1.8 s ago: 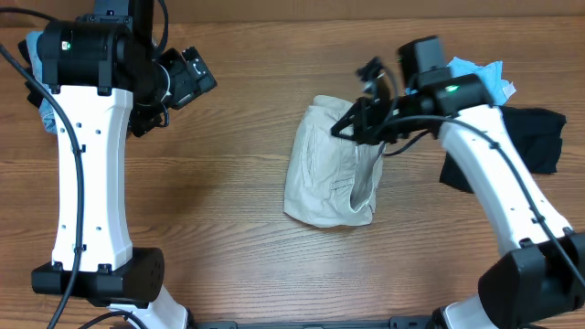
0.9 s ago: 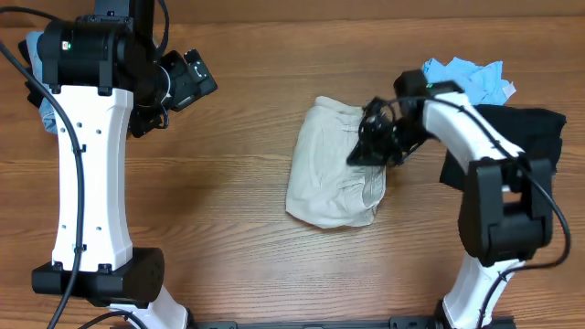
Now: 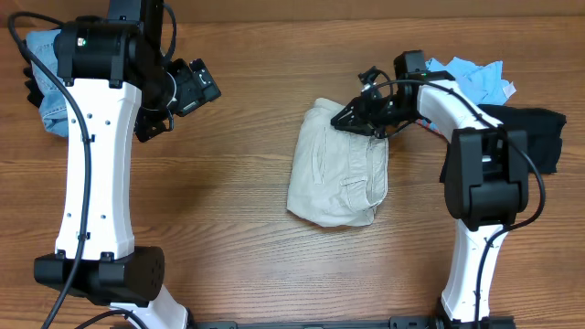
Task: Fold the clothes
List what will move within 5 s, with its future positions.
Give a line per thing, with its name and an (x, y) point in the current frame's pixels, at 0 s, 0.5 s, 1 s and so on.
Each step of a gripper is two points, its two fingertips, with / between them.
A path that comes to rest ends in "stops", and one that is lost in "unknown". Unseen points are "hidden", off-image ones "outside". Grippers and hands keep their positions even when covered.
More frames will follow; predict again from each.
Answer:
beige folded shorts: (336, 165) (336, 165) (353, 168) (359, 165) (366, 162) (371, 163) (376, 164) (374, 164) (366, 165) (280, 100) (148, 48)
robot's left gripper: (168, 128)/(213, 98) (168, 128)/(213, 98) (167, 129)/(213, 99) (210, 110)/(257, 95) (294, 151)/(329, 148) (325, 157)/(353, 155) (339, 164)/(363, 162) (341, 163)/(364, 160) (357, 163)/(359, 163) (278, 93)/(281, 92) (121, 39)/(124, 36)
robot's right gripper: (335, 124)/(338, 126) (333, 141)/(334, 141) (353, 194)/(354, 196) (370, 139)/(382, 153) (397, 136)/(430, 156) (399, 134)/(434, 153) (426, 168)/(432, 171) (402, 169)/(402, 169) (394, 171)/(396, 172) (390, 165)/(416, 184) (389, 170)/(416, 188)

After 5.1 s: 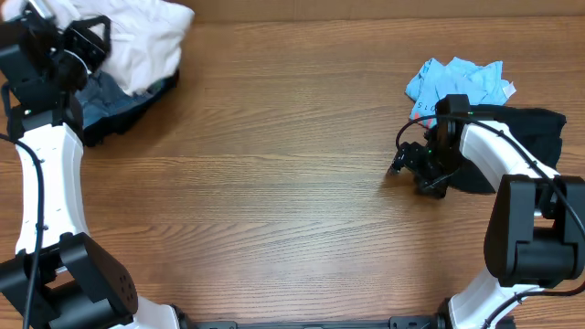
beige folded shorts: (121, 38) (92, 48) (92, 49) (98, 71) (102, 81) (108, 64) (110, 49) (95, 62) stops
robot's left gripper: (103, 26)/(105, 23) (83, 51)/(84, 47) (96, 87)/(97, 49) (47, 107)/(57, 62) (57, 93)/(66, 66) (54, 29)/(55, 26) (93, 51)/(94, 49) (66, 101)/(72, 67) (61, 96)/(65, 64) (61, 96)/(65, 64) (76, 106)/(79, 71)
robot's right gripper: (389, 174)/(416, 192) (389, 186)/(417, 203) (387, 185)/(415, 203) (387, 183)/(415, 201) (384, 182)/(411, 199) (384, 180)/(410, 197) (384, 182)/(410, 199) (382, 181)/(409, 198) (382, 177)/(405, 191) (314, 126)/(314, 126) (237, 134)/(248, 135)

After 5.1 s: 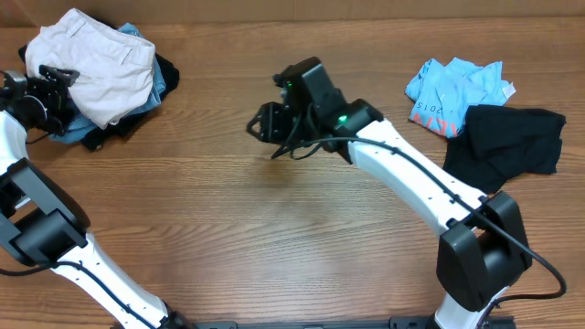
beige folded shorts: (95, 66) (92, 66) (90, 64) (90, 69) (90, 73) (92, 74) stops
robot's left gripper: (74, 111)/(77, 75) (76, 112)/(71, 74) (78, 94)/(67, 57) (77, 97)/(76, 83) (81, 112)/(77, 75) (3, 71)/(4, 64) (75, 71)/(75, 71) (63, 63)/(63, 63) (49, 90)/(49, 90) (46, 26)/(47, 26) (131, 71)/(131, 71)
robot's right gripper: (250, 129)/(264, 132) (268, 140)/(299, 146) (273, 150)/(307, 155) (276, 151)/(310, 156) (276, 151)/(311, 156) (277, 151)/(311, 157) (280, 158)/(315, 162) (283, 163)/(318, 167) (284, 164)/(319, 168) stops

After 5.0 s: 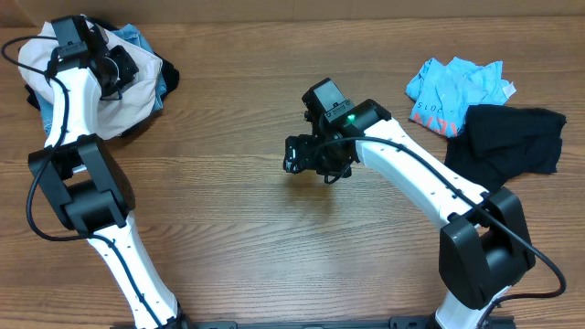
robot's left gripper: (131, 71)/(131, 71) (69, 8)/(69, 8) (77, 59)/(82, 56) outside (48, 106)/(126, 116) (135, 198)/(198, 215) (141, 196)/(197, 206) stops
robot's right gripper: (286, 168)/(321, 171) (285, 167)/(321, 171) (286, 170)/(322, 173) (312, 146)/(355, 156) (410, 167)/(461, 183) (448, 195)/(494, 222) (451, 194)/(496, 222) (481, 194)/(521, 231) (440, 174)/(479, 183) (433, 175)/(477, 177) (421, 184)/(466, 184)

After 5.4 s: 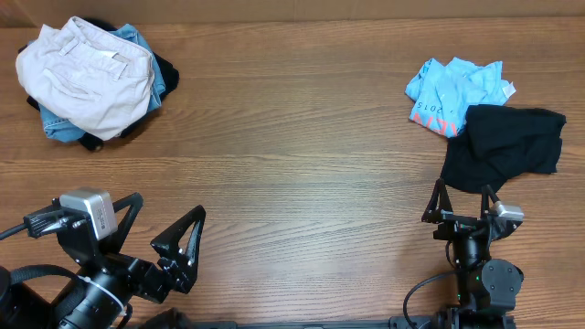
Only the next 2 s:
robot's left gripper: (141, 196)/(196, 206) (150, 176)/(203, 185) (173, 183)/(216, 188) (148, 195)/(196, 191) (148, 195)/(195, 191)

